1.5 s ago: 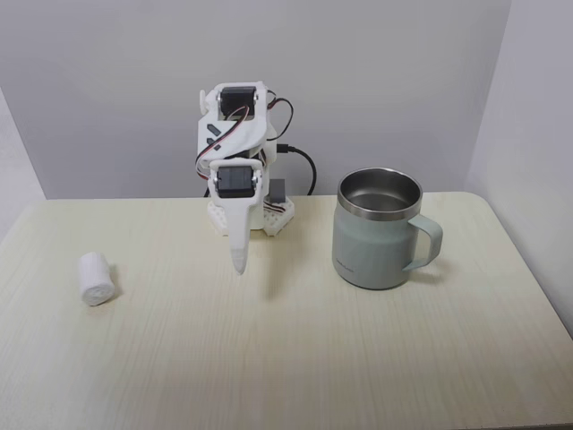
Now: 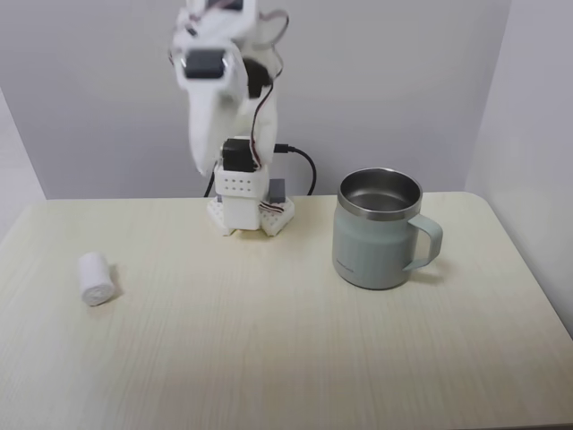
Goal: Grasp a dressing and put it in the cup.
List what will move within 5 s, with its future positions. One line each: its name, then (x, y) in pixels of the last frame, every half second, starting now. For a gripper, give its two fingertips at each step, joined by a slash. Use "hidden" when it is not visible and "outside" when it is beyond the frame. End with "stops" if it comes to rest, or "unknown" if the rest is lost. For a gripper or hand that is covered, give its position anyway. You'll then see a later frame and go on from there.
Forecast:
white gauze roll: (96, 279) (96, 279) (96, 279) (97, 278) (104, 273) (108, 215) (137, 146) (309, 115) (380, 130) (382, 163) hidden
white robot gripper: (203, 175)/(207, 170) (66, 153)/(126, 161) (43, 239)/(101, 220) (61, 287)/(110, 262) (90, 287)/(114, 264) (90, 229)/(115, 211) (111, 161)/(139, 150) (302, 131)/(296, 127) (397, 140)/(368, 139) (401, 169)/(372, 173) (409, 166)/(369, 177)

